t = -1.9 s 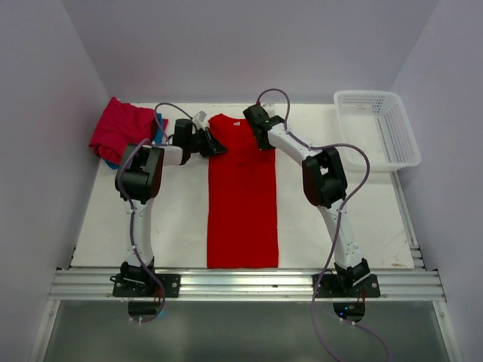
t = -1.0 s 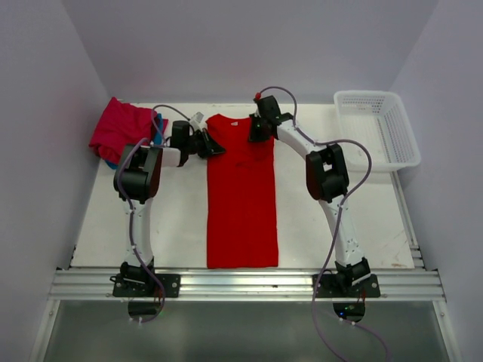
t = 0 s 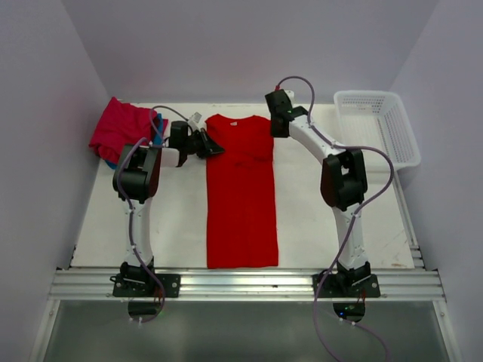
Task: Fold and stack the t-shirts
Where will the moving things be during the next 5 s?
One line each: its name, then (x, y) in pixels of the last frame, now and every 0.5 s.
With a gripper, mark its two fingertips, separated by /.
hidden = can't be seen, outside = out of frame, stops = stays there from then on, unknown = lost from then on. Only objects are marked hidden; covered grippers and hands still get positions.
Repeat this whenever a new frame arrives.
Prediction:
red t-shirt: (241, 193) (240, 193) (240, 193) (240, 193) (240, 193) (240, 193) (240, 193) (240, 193) (240, 193) (240, 192) (239, 182)
robot's left gripper: (225, 150)/(225, 150) (223, 150)/(223, 150) (223, 150)/(223, 150) (210, 147)/(215, 145) (199, 227)/(216, 225) (203, 257)/(219, 253) (207, 270)/(224, 265) (213, 269)/(223, 266) (216, 268)/(216, 268) (219, 263)/(219, 263) (217, 242)/(217, 242)
robot's right gripper: (280, 134)/(280, 134) (254, 144)/(254, 144) (274, 158)/(274, 158) (285, 164)/(292, 165) (278, 221)/(295, 222) (277, 239)/(289, 244) (274, 254)/(286, 258) (275, 258)/(284, 261) (273, 259)/(276, 260) (274, 256)/(274, 256) (266, 232)/(266, 232)

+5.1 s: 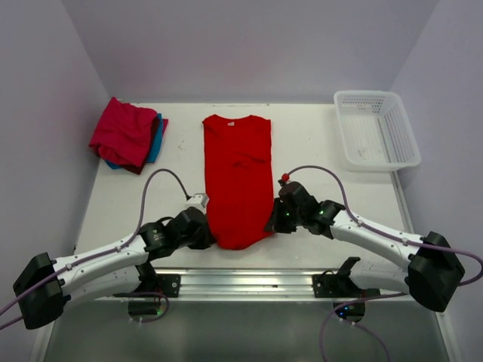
red t-shirt: (239, 181) (239, 175) (239, 168) stops
robot's left gripper: (215, 239)/(215, 239) (213, 216)/(213, 216) (216, 190)/(216, 190) (187, 142)/(209, 135) (190, 149)/(212, 144) (194, 187)/(215, 184) (192, 213)/(213, 211) (204, 209)/(221, 208) (209, 214)/(224, 214) (209, 213)/(224, 213) (191, 214)/(211, 209)
robot's right gripper: (266, 229)/(266, 229) (269, 209)/(269, 209) (267, 187)/(267, 187) (259, 146)/(283, 149) (269, 148)/(273, 148) (267, 182)/(279, 184) (271, 202)/(284, 204) (269, 201)/(284, 204) (266, 201)/(283, 204) (266, 203)/(282, 207) (264, 204)/(279, 207)

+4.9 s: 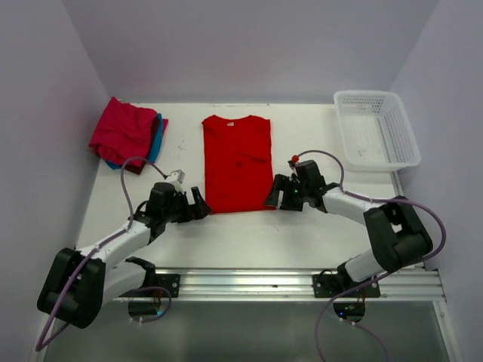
red t-shirt: (238, 165) (238, 165) (238, 165) (237, 167) (236, 172) (231, 194) (230, 190) (229, 180) (229, 173) (229, 164) (229, 164)
robot's left gripper: (191, 215)/(211, 210) (200, 205)/(218, 202) (207, 204)/(222, 201) (215, 210)/(221, 209) (219, 219)/(219, 219) (207, 238)/(207, 238) (205, 223)/(205, 223) (201, 198)/(201, 198) (202, 169)/(202, 169) (183, 131)/(201, 122) (188, 152)/(207, 145)
robot's right gripper: (264, 203)/(280, 207) (265, 202)/(276, 205) (264, 203)/(272, 206) (265, 205)/(269, 207) (267, 211)/(267, 211) (269, 227)/(269, 227) (268, 214)/(268, 214) (261, 185)/(261, 185) (252, 151)/(252, 151) (257, 145)/(277, 148) (254, 146)/(274, 147)

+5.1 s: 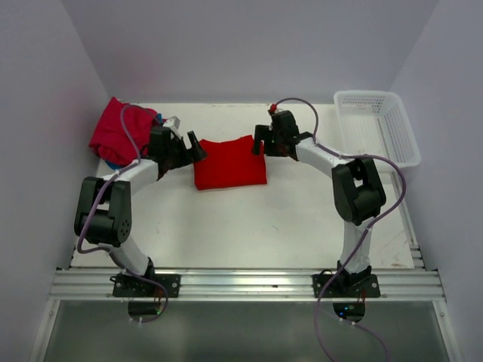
red t-shirt: (229, 164) (229, 164) (231, 164) (235, 163) (238, 163) (241, 164) (243, 164) (245, 168) (240, 165) (211, 137) (171, 107)
robot's left gripper: (188, 161)/(207, 154) (188, 176)/(207, 169) (189, 177)/(208, 170) (189, 174)/(208, 168) (199, 163)/(216, 158) (214, 171)/(229, 167) (227, 169)/(236, 163) (233, 172)/(233, 172) (231, 172)/(231, 172) (212, 132)/(212, 132) (162, 75)/(163, 75)
robot's right gripper: (252, 151)/(269, 152) (234, 153)/(234, 153) (236, 171)/(236, 171) (242, 169)/(242, 169) (243, 169)/(243, 169) (244, 169)/(244, 169) (244, 169)/(244, 169) (243, 170)/(243, 170) (249, 153)/(258, 152) (262, 177)/(272, 176) (267, 188)/(276, 187)

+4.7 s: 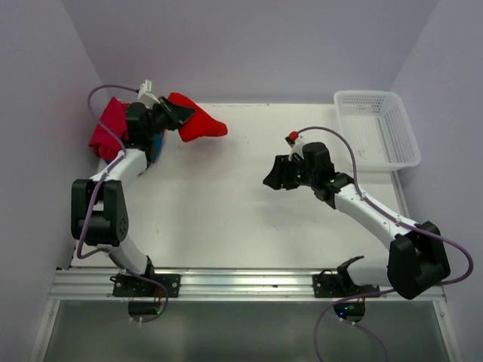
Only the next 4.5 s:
red t-shirt: (195, 120) (155, 98) (128, 108) (123, 121) (123, 130) (123, 135) (119, 136) stops
robot's left gripper: (194, 110)/(194, 109) (150, 72)/(151, 72) (125, 93)/(126, 93) (113, 118)/(114, 117) (105, 140)/(117, 121) (92, 111)/(107, 92) (142, 113)/(142, 113) (153, 130)/(153, 130) (173, 88)/(190, 87) (191, 165)/(210, 169)
robot's right gripper: (264, 181)/(274, 180) (267, 189)/(277, 188) (268, 192)/(277, 190) (268, 193)/(276, 191) (268, 193)/(277, 192) (268, 194)/(277, 192) (273, 197)/(273, 197) (276, 198)/(276, 198) (272, 192)/(292, 188) (281, 189)/(303, 185)

